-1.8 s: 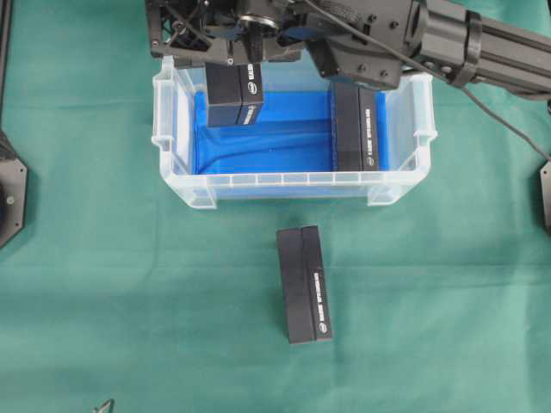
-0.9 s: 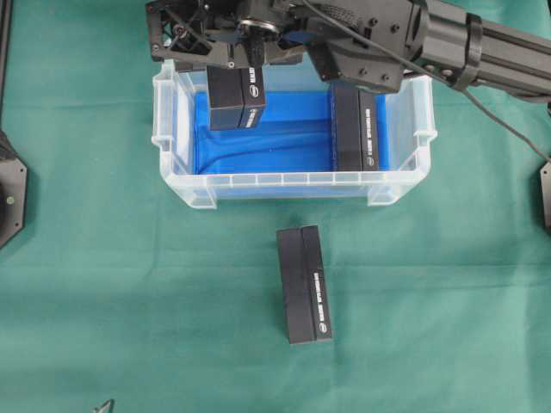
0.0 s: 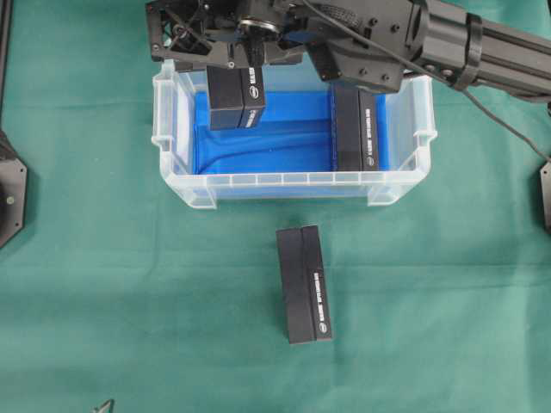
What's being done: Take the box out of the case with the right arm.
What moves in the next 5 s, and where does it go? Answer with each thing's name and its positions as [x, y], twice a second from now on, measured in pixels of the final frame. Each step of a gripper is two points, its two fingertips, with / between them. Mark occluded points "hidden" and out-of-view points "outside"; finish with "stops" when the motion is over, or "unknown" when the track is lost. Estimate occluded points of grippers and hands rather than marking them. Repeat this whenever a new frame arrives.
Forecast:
black box: [234, 59] [234, 59] [234, 59] [235, 73] [237, 95] [238, 166] [243, 235] [244, 249] [240, 258] [231, 277] [229, 290]
robot's right gripper: [199, 43]/[255, 47] [199, 43]/[255, 47] [199, 43]/[255, 47] [200, 45]/[256, 49] [202, 84]/[259, 87] [201, 165]/[259, 164] [213, 236]/[273, 232] [214, 238]/[274, 235] [212, 250]/[270, 246] [199, 271]/[249, 268] [201, 286]/[247, 286]

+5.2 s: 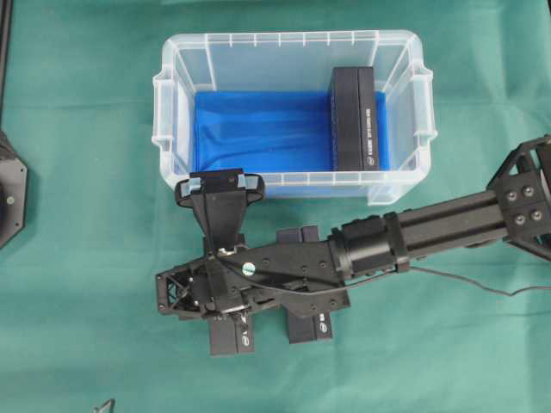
robot's right gripper: [204, 289]/[249, 289] [202, 289]/[247, 290] [194, 288]/[255, 289] [197, 285]/[257, 286] [194, 258]/[259, 260] [202, 253]/[268, 252] [254, 245]/[320, 243] [376, 235]/[445, 237] [475, 228]/[544, 232] [477, 207]/[545, 210] [476, 118]/[541, 117]

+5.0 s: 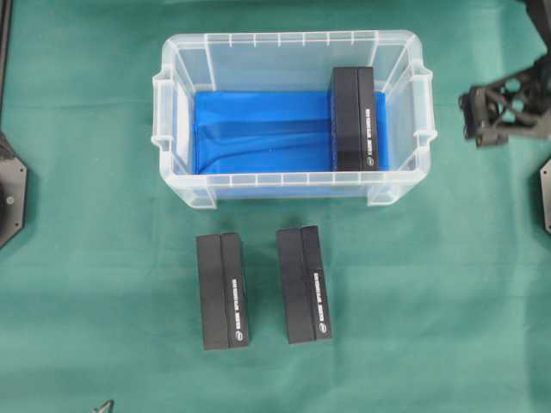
robot's right gripper: [476, 115]/[541, 115] [478, 87]/[543, 88] [478, 87]/[543, 89] [452, 88]/[515, 90] [346, 91]/[408, 89] [331, 91]/[393, 91] [331, 91]/[394, 91] [331, 92]/[394, 91] [336, 98]/[397, 96] [332, 111]/[390, 109] [323, 122]/[379, 119]

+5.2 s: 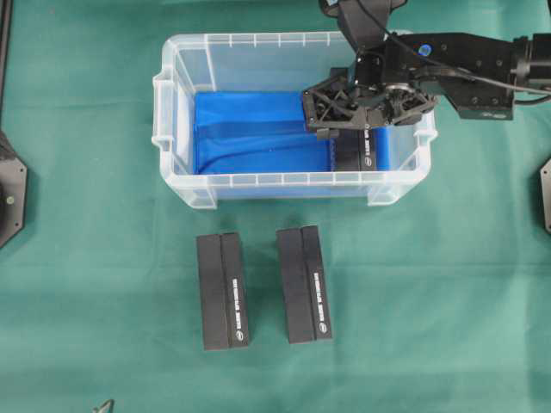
black box: [352, 120] [356, 120] [358, 114] [361, 109] [365, 102] [371, 89] [378, 75] [381, 71] [382, 80] [383, 96] [388, 130]
robot's right gripper: [322, 123]/[378, 121] [330, 121]/[371, 121] [330, 121]/[371, 120] [333, 111]/[375, 110] [349, 72]/[397, 73] [360, 46]/[413, 47] [360, 45]/[413, 47] [360, 45]/[413, 47] [360, 45]/[413, 47] [359, 51]/[411, 52] [363, 119]/[417, 117]

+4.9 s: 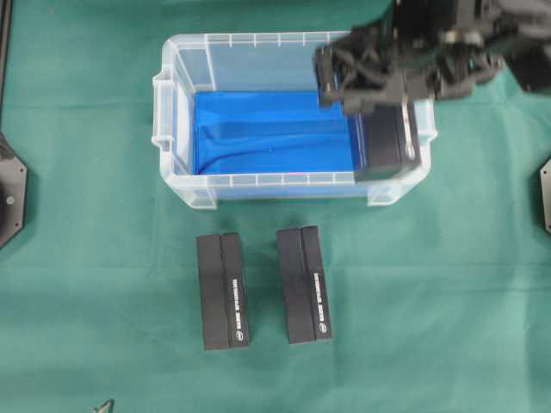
black box: [385, 108] [398, 208] [412, 271] [415, 276] [408, 281] [403, 283] [400, 283] [398, 282] stops
robot's right gripper: [359, 97]/[413, 96] [370, 199]/[426, 197] [391, 266]/[447, 264] [396, 262]/[453, 261] [387, 271]/[438, 271] [383, 279]/[428, 279] [382, 273]/[425, 274] [381, 273]/[425, 274] [373, 273]/[433, 275] [372, 273]/[431, 275] [378, 258]/[445, 261]

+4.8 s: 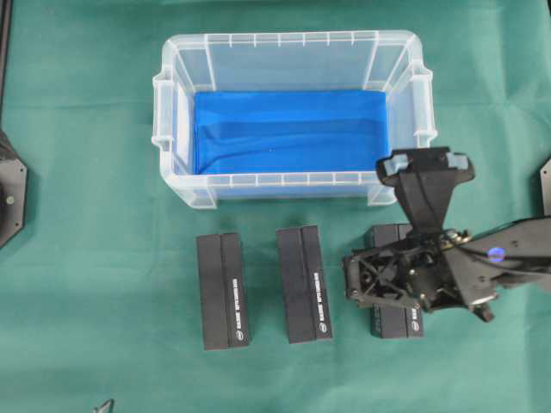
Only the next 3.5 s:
robot's right gripper: [369, 271]/[431, 274] [384, 248]/[455, 251] [396, 241]/[467, 244] [476, 225]/[546, 231] [504, 220]/outside [498, 153]/outside [502, 82]/outside [502, 83]/outside

